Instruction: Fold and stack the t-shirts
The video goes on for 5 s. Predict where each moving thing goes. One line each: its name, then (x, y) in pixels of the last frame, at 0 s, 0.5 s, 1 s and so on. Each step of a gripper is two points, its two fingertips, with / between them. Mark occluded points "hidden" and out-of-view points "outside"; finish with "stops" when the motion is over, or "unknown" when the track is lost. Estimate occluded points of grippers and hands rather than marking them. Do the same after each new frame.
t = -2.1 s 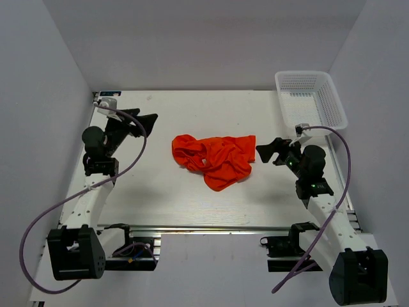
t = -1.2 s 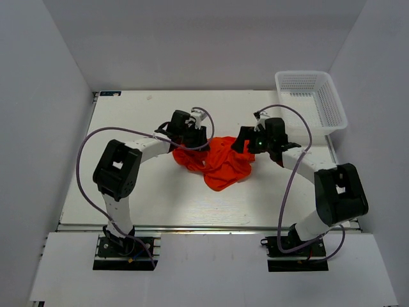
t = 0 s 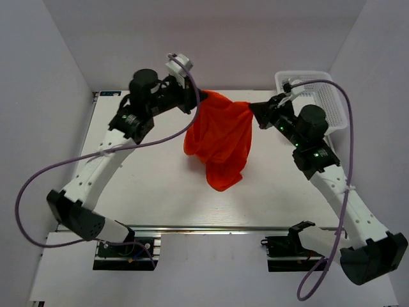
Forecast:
red t-shirt: (220, 136) (228, 135) (233, 161) (226, 172) (226, 170) (226, 169) (226, 161) (223, 145) stops
robot's left gripper: (207, 94)/(207, 94) (191, 79)/(191, 79) (194, 77)/(194, 77) (159, 126)/(177, 125) (165, 157)/(183, 157) (180, 167)/(188, 167) (176, 159)/(176, 159) (156, 145)/(174, 144) (163, 166)/(182, 168) (176, 180)/(190, 183) (182, 177)/(182, 177)
robot's right gripper: (250, 104)/(250, 104) (288, 89)/(288, 89) (257, 69)/(257, 69) (220, 117)/(236, 113) (245, 150)/(263, 152) (256, 184)/(274, 190) (268, 165)/(268, 165) (258, 124)/(272, 126) (256, 148)/(275, 151) (260, 176)/(278, 180) (260, 190)/(278, 195)

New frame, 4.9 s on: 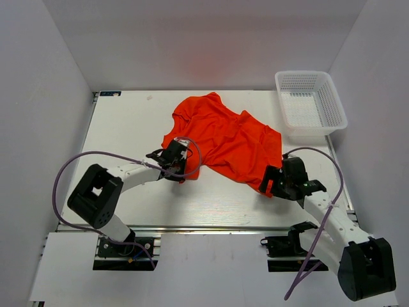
red t-shirt: (224, 142) (225, 141) (223, 132) (222, 122) (218, 135) (217, 154) (211, 169) (203, 166) stops
robot's left gripper: (182, 178)/(182, 178) (185, 171)/(185, 171) (181, 125)/(181, 125) (125, 78)/(125, 78) (95, 48)/(95, 48) (72, 66)/(72, 66) (163, 73)/(163, 73) (151, 106)/(169, 108) (148, 109)/(168, 107) (165, 162)/(183, 160) (165, 161)/(182, 158)
robot's right gripper: (259, 188)/(278, 193) (264, 191)/(264, 191) (276, 135)/(276, 135) (331, 88)/(331, 88) (351, 86)/(351, 86) (377, 108)/(377, 108) (284, 113)/(284, 113) (249, 123)/(265, 126) (248, 128)/(266, 130) (258, 180)/(275, 185) (268, 191)/(268, 191)

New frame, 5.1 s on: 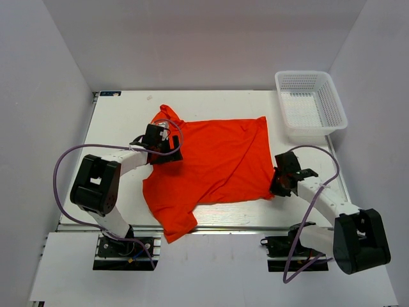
red t-shirt: (204, 167) (205, 167) (205, 166) (205, 166) (205, 166) (205, 166) (207, 159) (198, 120) (195, 143) (190, 170) (196, 173)
robot's left gripper: (163, 161)/(181, 158) (161, 160)/(178, 156) (165, 147)/(182, 146) (154, 124)/(172, 122) (159, 112)/(174, 110) (175, 110)/(175, 110) (166, 97)/(166, 97) (123, 70)/(123, 70) (87, 80)/(87, 80) (60, 98)/(60, 98) (126, 84)/(126, 84)
robot's right gripper: (272, 192)/(272, 192) (282, 197)/(290, 200) (263, 163)/(280, 167) (255, 130)/(273, 132) (258, 122)/(273, 124) (257, 126)/(262, 126) (271, 111)/(271, 111) (296, 96)/(296, 96) (323, 99)/(323, 99) (337, 125)/(337, 125) (286, 121)/(286, 121)

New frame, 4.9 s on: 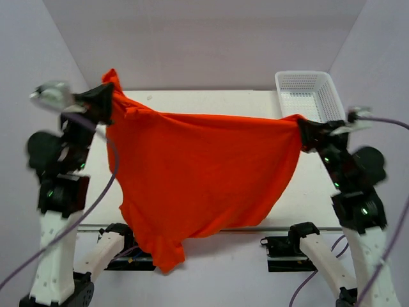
red t-shirt: (195, 172) (199, 175) (197, 165) (196, 156) (196, 156) (195, 156) (193, 155) stops
robot's left gripper: (111, 81)/(111, 81) (148, 109)/(148, 109) (143, 91)/(160, 88) (136, 105)/(154, 100) (166, 162)/(182, 158) (170, 185)/(187, 182) (167, 181)/(184, 179) (167, 176)/(185, 174) stops
robot's right gripper: (298, 117)/(298, 117) (268, 130)/(268, 130) (250, 101)/(259, 102) (246, 116)/(264, 117) (251, 175)/(268, 179) (252, 179)/(265, 183) (252, 161)/(252, 161) (230, 140)/(231, 140) (232, 140)/(245, 139) (237, 152)/(242, 153) (247, 154)/(247, 154)

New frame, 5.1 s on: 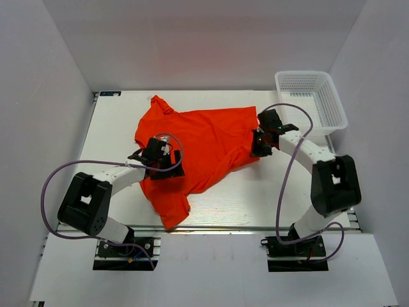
red t-shirt: (191, 153) (201, 160) (209, 166) (209, 166) (207, 161) (207, 157) (208, 154) (208, 153) (208, 153) (208, 153) (205, 151)
robot's left gripper: (165, 177)/(183, 174) (164, 178)/(182, 175) (164, 180)/(182, 178) (167, 168)/(185, 167) (172, 138)/(191, 137) (198, 118)/(214, 121) (239, 122)/(251, 128) (240, 124)/(253, 131) (235, 124)/(250, 130) stops
robot's right gripper: (252, 156)/(252, 156) (282, 204)/(287, 206) (275, 182)/(293, 187) (259, 161)/(275, 165) (245, 128)/(261, 130) (247, 117)/(264, 119) (268, 158)/(286, 166) (265, 159)/(278, 165) (266, 160)/(275, 164) (264, 154)/(264, 154) (250, 135)/(250, 135)

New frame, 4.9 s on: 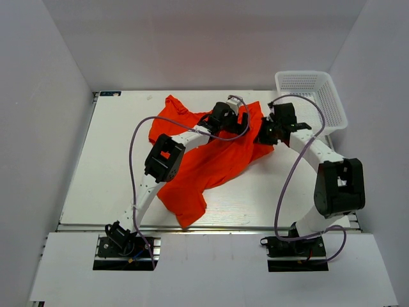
red t-shirt: (205, 152) (205, 151) (204, 151) (204, 151) (207, 153) (209, 154) (209, 154) (210, 157) (212, 159) stops
robot's left gripper: (234, 125)/(248, 130) (233, 124)/(247, 130) (233, 124)/(247, 130) (233, 124)/(247, 130) (233, 124)/(247, 129) (233, 125)/(247, 129) (233, 124)/(247, 129) (233, 124)/(247, 128) (234, 125)/(248, 129) (224, 137)/(239, 142) (198, 145)/(216, 150)
robot's right gripper: (254, 141)/(254, 141) (246, 135)/(254, 135) (249, 133)/(256, 133) (249, 139)/(249, 139) (274, 183)/(283, 186) (256, 167)/(266, 169) (233, 161)/(242, 161) (245, 182)/(255, 184) (250, 179)/(264, 182) (261, 162)/(276, 167) (265, 163)/(278, 170)

